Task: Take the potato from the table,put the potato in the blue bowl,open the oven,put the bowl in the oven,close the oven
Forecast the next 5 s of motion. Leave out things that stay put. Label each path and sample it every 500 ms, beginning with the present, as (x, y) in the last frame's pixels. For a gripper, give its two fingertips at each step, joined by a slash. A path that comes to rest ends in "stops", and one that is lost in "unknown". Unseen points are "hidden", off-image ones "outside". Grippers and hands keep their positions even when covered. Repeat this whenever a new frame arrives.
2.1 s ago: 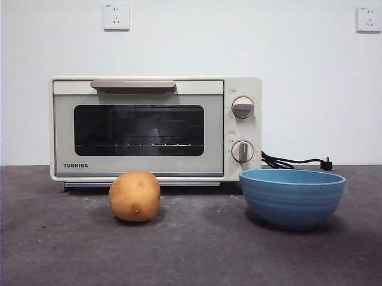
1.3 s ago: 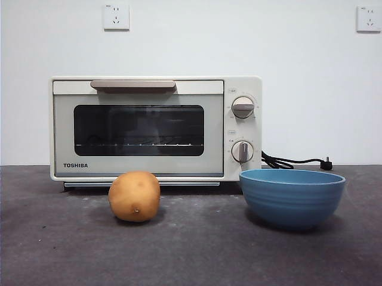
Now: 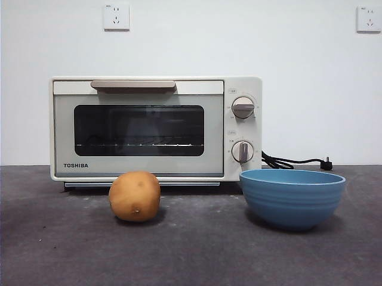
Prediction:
potato: (135, 197) (135, 197) (135, 197) (135, 197) (135, 197) (138, 193) (189, 148) (272, 117) (283, 180) (285, 193) (286, 194)
right gripper: outside outside outside (139, 54)/(189, 92) (104, 159)/(169, 167) (108, 189)/(167, 192) (166, 145)/(212, 145) (248, 117)/(291, 112) (259, 182)/(299, 178) (259, 175)/(301, 176) (278, 101)/(331, 112)

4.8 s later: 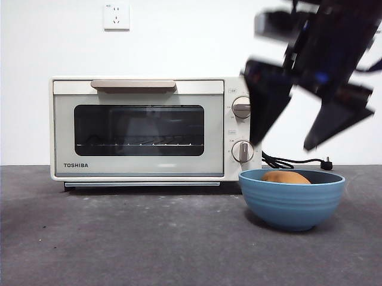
potato: (286, 194) (286, 194) (286, 194) (286, 194) (286, 194) (286, 194) (286, 194) (276, 183) (204, 107) (168, 111) (172, 121)
blue bowl: (292, 199) (292, 199) (292, 199) (292, 199) (292, 199) (292, 199) (292, 199) (281, 188) (208, 112) (169, 115) (171, 124)
oven door with glass window: (138, 128) (138, 128) (138, 128) (134, 129) (122, 161) (121, 188) stops
left gripper: outside (70, 28)/(73, 24) (118, 77)/(121, 74) (138, 87)/(142, 83) (120, 144)/(125, 141) (113, 67)/(118, 63) outside outside outside outside outside
right gripper: (254, 145)/(306, 149) (320, 24)/(373, 49) (341, 10)/(381, 39) (346, 14)/(381, 42) (356, 22)/(381, 46) (347, 75)/(380, 91) (318, 158)/(361, 164) (321, 183)/(326, 182) (246, 113)/(251, 116) (202, 116)/(205, 119) (202, 124)/(205, 126)

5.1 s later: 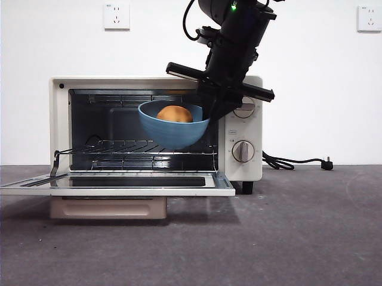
oven door with glass window: (121, 188) (121, 188) (121, 188) (121, 188) (121, 188) (121, 188) (121, 188) (121, 188) (122, 181) (128, 155) (137, 134)
left gripper: outside outside outside outside (6, 44)/(10, 40) outside outside (11, 207)/(16, 203) (19, 200)/(23, 196) (36, 166)/(39, 162) (51, 130)/(53, 126)
right gripper: (204, 125)/(207, 126) (195, 120)/(212, 132) (196, 113)/(217, 123) (217, 64)/(243, 73) outside outside outside outside outside outside outside

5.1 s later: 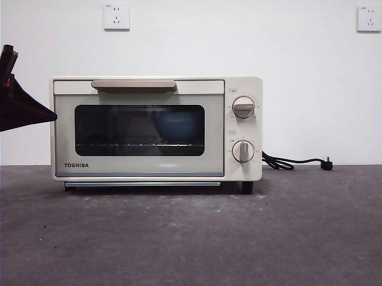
left gripper: (56, 120)/(57, 116) (52, 90)/(54, 86) (31, 53)/(33, 48) outside outside outside outside outside outside outside outside

